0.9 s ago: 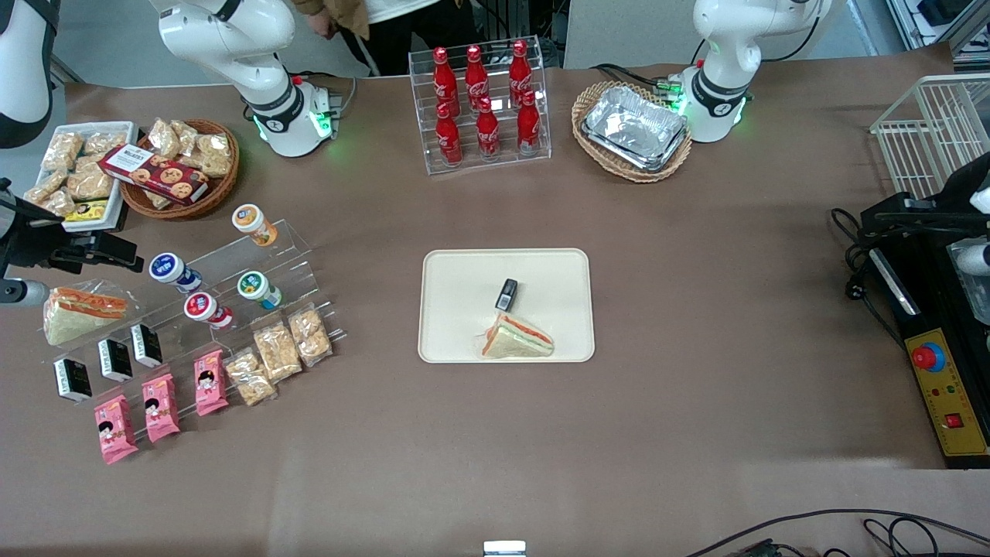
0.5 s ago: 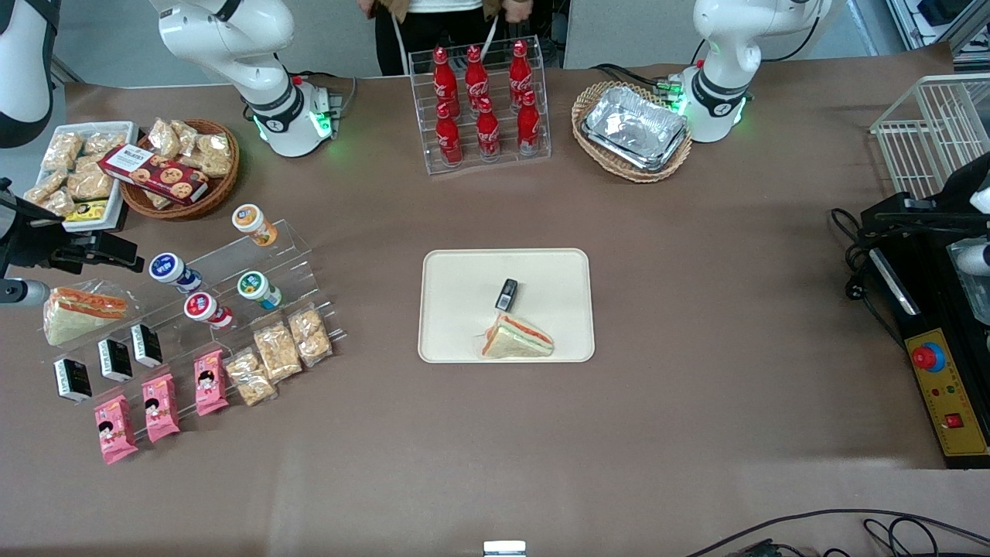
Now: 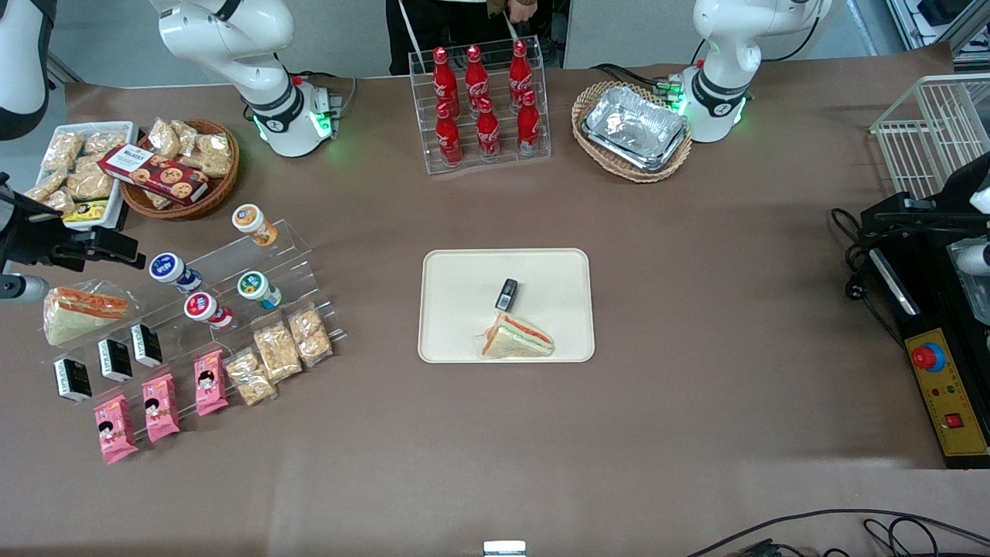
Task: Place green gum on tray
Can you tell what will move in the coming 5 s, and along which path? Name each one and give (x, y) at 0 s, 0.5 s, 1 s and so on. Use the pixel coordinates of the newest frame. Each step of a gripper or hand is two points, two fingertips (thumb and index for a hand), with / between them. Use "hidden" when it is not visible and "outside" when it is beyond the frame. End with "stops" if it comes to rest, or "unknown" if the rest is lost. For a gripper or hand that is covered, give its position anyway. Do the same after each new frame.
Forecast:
green gum bottle: (258, 289) (258, 289) (258, 289) (258, 289) (258, 289) (258, 289) (258, 289) (244, 283) (208, 255) (300, 233) (389, 232)
human hand on the right: (512, 15)/(518, 22) (513, 32)/(518, 40) (427, 28)/(437, 40) (344, 28)/(355, 35) outside outside outside outside outside outside outside
gripper: (89, 265)/(143, 263) (96, 245)/(149, 241) (162, 258)/(210, 253) (215, 278)/(259, 273) (229, 290)/(271, 287) (237, 290)/(278, 287) (248, 291)/(273, 288) (228, 282)/(255, 278) (173, 246)/(205, 240) (255, 209)/(288, 207) (382, 227)/(412, 228)

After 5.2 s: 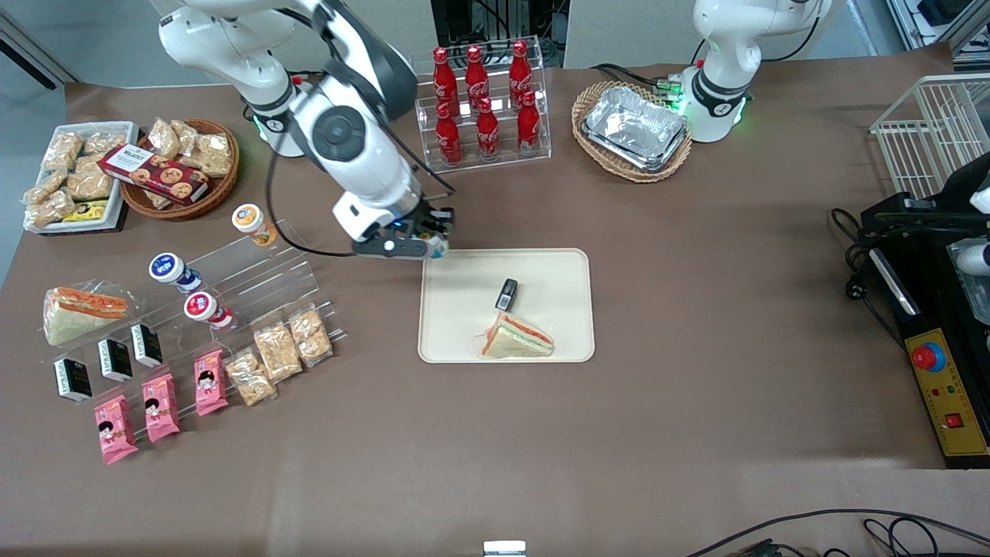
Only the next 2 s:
green gum bottle: (433, 243) (452, 261) (444, 272) stops
gripper: (419, 234)/(446, 235) (442, 254)/(467, 254) (438, 268)/(462, 269) (426, 274)/(465, 276) (354, 281)/(400, 284)

